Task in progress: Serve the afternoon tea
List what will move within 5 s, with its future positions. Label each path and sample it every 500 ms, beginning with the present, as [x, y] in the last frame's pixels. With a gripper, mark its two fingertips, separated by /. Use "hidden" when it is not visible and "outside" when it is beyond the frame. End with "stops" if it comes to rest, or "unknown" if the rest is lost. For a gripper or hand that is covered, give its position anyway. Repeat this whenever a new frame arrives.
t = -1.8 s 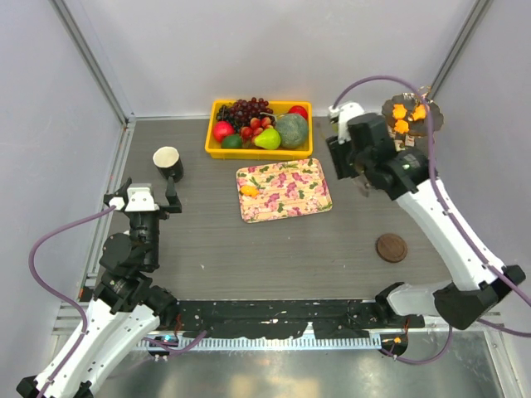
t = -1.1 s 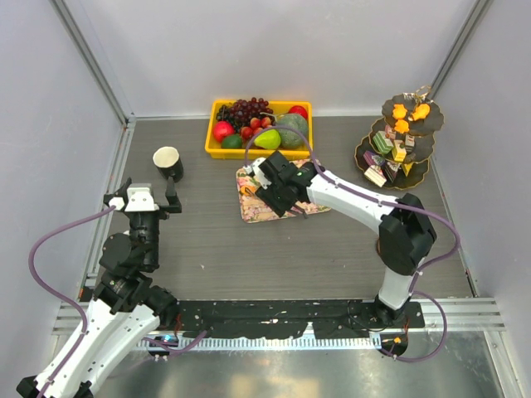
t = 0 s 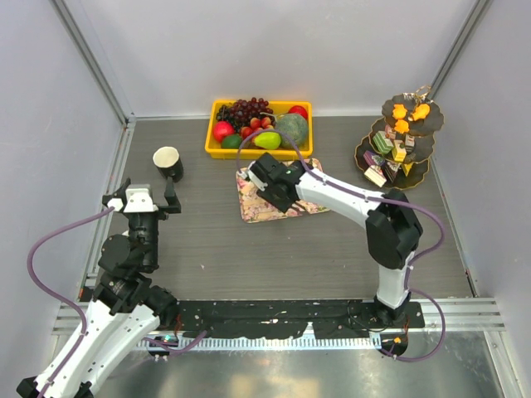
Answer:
metal tongs: [275, 192] [321, 169] hidden hidden [417, 151] [417, 151] [403, 158] [316, 182] [285, 196] [288, 193] [288, 191]
robot's right gripper: [285, 206]/[290, 198] [325, 179]/[332, 172] [395, 150]/[406, 147] [412, 157]/[423, 155] [411, 158]/[424, 157] [409, 156]/[429, 155] [398, 156]/[417, 153] [308, 193]/[318, 185] [285, 210]/[292, 201] [292, 204]/[304, 187] [325, 183]/[354, 171]

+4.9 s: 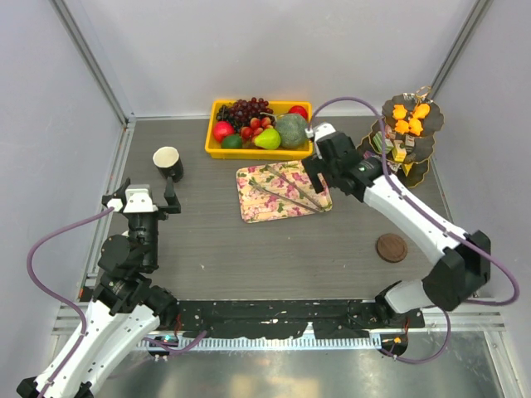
metal tongs: [288, 191] [288, 191] [288, 191] [252, 191] [235, 192] stops
floral tray: [284, 190] [284, 190] [284, 190] [253, 188] [239, 187] stops
round wooden coaster: [392, 247] [392, 247] [392, 247] [392, 247] [392, 247] [392, 247] [378, 242] [358, 229] [344, 219] [342, 216] [334, 199]
round wooden coaster: [391, 249] [391, 249] [391, 249] [391, 249] [391, 249] [391, 249] [391, 249] [377, 245] [367, 243] stops
robot's right gripper: [320, 181]/[347, 167] [330, 202]/[359, 200] [313, 195]/[338, 199] [277, 202]/[300, 201] [288, 187]/[314, 187] [377, 227]/[402, 244] [375, 235]/[395, 254] [332, 214]/[354, 223] [336, 218]/[351, 222] [330, 213]/[345, 215] [317, 188]/[331, 190]

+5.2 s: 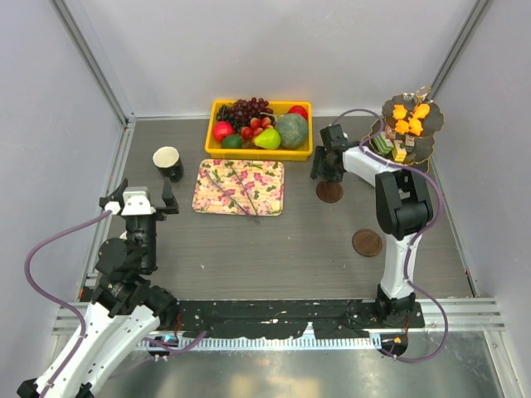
round wooden coaster: [367, 243] [367, 243] [367, 243] [365, 233] [363, 217] [362, 210] [361, 210] [361, 211] [361, 211] hidden hidden
robot's left gripper: [128, 178]/[167, 177] [128, 178]/[167, 177] [128, 179]/[167, 177] [128, 179]/[167, 177] [128, 179]/[167, 177] [128, 179]/[167, 177] [127, 179]/[166, 177] [126, 179]/[166, 177] [142, 171]/[179, 172] [125, 161]/[154, 150] [145, 161]/[159, 152]
robot's right gripper: [315, 178]/[329, 181] [330, 188]/[345, 191] [376, 240]/[386, 247] [368, 235]/[370, 238] [370, 219]/[372, 222] [373, 217]/[374, 218] [372, 217]/[373, 218] [369, 217]/[378, 225] [348, 194]/[373, 200] [320, 210]/[345, 205] [320, 209]/[345, 204]

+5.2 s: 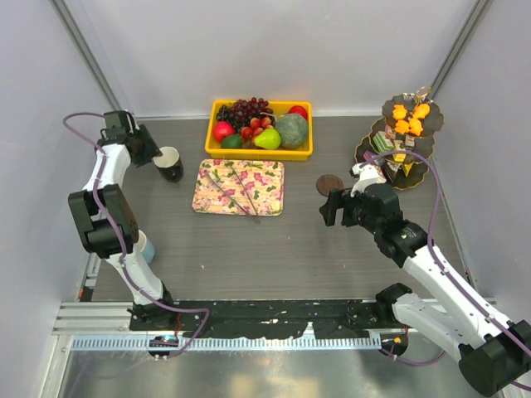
black mug: [168, 164] [170, 165] [188, 166] [226, 187] [255, 210] [265, 216] [278, 209] [307, 189] [328, 175] [332, 175] [333, 174]
robot's left gripper: [150, 159]/[159, 153] [156, 164]/[159, 163] [163, 167]/[164, 166] [217, 191]/[218, 191] [243, 208]/[245, 208] [252, 209]/[254, 209] [254, 205]/[262, 206] [176, 172]/[210, 169] [123, 211]/[157, 201] [113, 211]/[148, 199] [114, 211]/[148, 199]
robot's right gripper: [321, 209]/[346, 204] [321, 209]/[346, 204] [315, 215]/[339, 208] [287, 226]/[309, 215] [271, 214]/[294, 205] [272, 212]/[290, 206] [282, 204]/[285, 204] [323, 184]/[326, 183] [341, 173]/[344, 173] stops

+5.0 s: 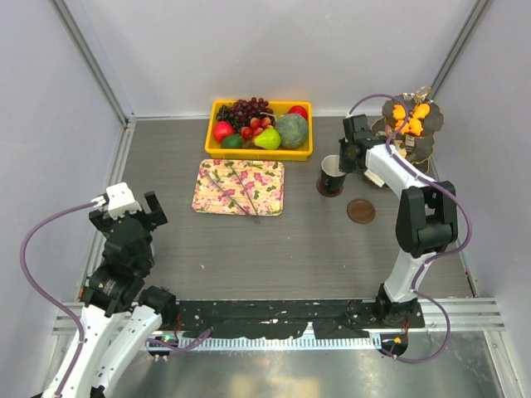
light blue mug: [137, 249] [137, 249] [137, 249] [137, 249] [138, 246] [139, 243] [141, 240] [173, 236] [216, 233] [259, 229] [289, 225]
robot's left gripper: [114, 211]/[149, 199] [117, 209]/[152, 198] [124, 212]/[157, 201] [122, 241]/[145, 225] [102, 245]/[121, 227] [109, 249]/[119, 238] [122, 249]/[125, 246] [157, 236]/[158, 234] [217, 234]/[219, 233] [257, 222]/[259, 222] [260, 221]/[262, 221]
robot's right gripper: [344, 170]/[347, 171] [336, 166]/[352, 167] [319, 165]/[345, 164] [302, 200]/[324, 196] [302, 201]/[324, 195] [302, 203]/[324, 196] [302, 204]/[323, 197] [285, 217]/[306, 206] [266, 224]/[289, 210] [271, 224]/[294, 212] [285, 218]/[287, 217]

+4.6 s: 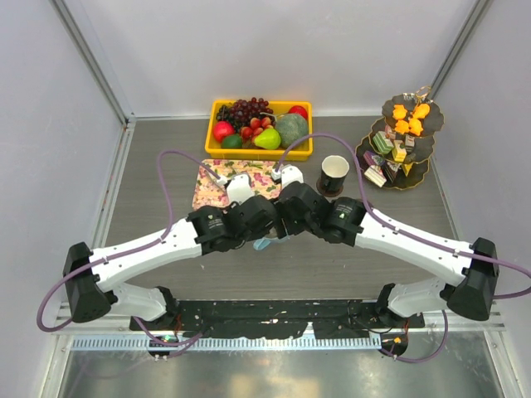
light blue mug: [271, 228] [296, 223] [321, 219] [347, 212] [367, 204] [367, 203] [366, 201] [366, 201] [366, 201] hidden [366, 201]
robot's left gripper: [258, 223]/[260, 223] [260, 220]/[264, 220] [204, 184]/[231, 180] [145, 191]/[180, 188] [135, 196]/[171, 193] [132, 195]/[168, 192] stops
robot's right gripper: [275, 224]/[294, 215] [286, 216]/[288, 215] [328, 219]/[330, 218] [361, 203]/[363, 202] [376, 198]/[378, 197] [378, 197]/[380, 196] [374, 194]/[379, 193] [368, 182]/[395, 174] [327, 192]/[355, 184] [327, 209]/[355, 203] [328, 208]/[356, 203]

